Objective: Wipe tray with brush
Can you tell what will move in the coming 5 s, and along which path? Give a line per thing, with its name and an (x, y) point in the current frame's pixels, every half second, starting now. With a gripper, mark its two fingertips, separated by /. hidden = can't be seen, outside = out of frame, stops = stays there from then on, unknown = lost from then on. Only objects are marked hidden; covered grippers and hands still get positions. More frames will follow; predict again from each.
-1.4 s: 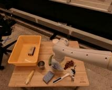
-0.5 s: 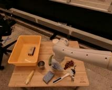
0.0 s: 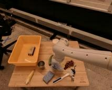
robot's right gripper: (61, 66)/(52, 57) (61, 66)/(52, 57) (61, 65)/(51, 57) (52, 60)/(41, 55) (42, 57)/(28, 57) (41, 57)/(27, 58) (39, 54)/(26, 56) (36, 49)/(24, 51) (35, 49)/(23, 51) (34, 49)/(23, 51) (34, 49)/(24, 51)

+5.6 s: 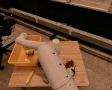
wooden scrub brush: (31, 51) (31, 51) (31, 52) (35, 54) (30, 55) (22, 57) (27, 58) (34, 57) (31, 56) (24, 56) (24, 57)
robot's right gripper: (35, 51)/(25, 51) (33, 51)/(27, 52) (30, 52)/(30, 52) (34, 54)/(33, 54) (29, 54)/(28, 54) (21, 56)/(21, 56) (26, 58)/(25, 58) (34, 56)/(33, 57) (31, 55)/(30, 55) (22, 55)/(21, 56) (23, 58)/(22, 58)

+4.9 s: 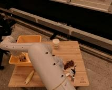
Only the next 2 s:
wooden scrub brush: (23, 57) (31, 57) (34, 57) (27, 56) (29, 57)
robot's right gripper: (21, 57)/(21, 58) (30, 57)/(30, 58) (36, 55)/(29, 58) (31, 54)/(20, 58) (32, 52)/(20, 55)

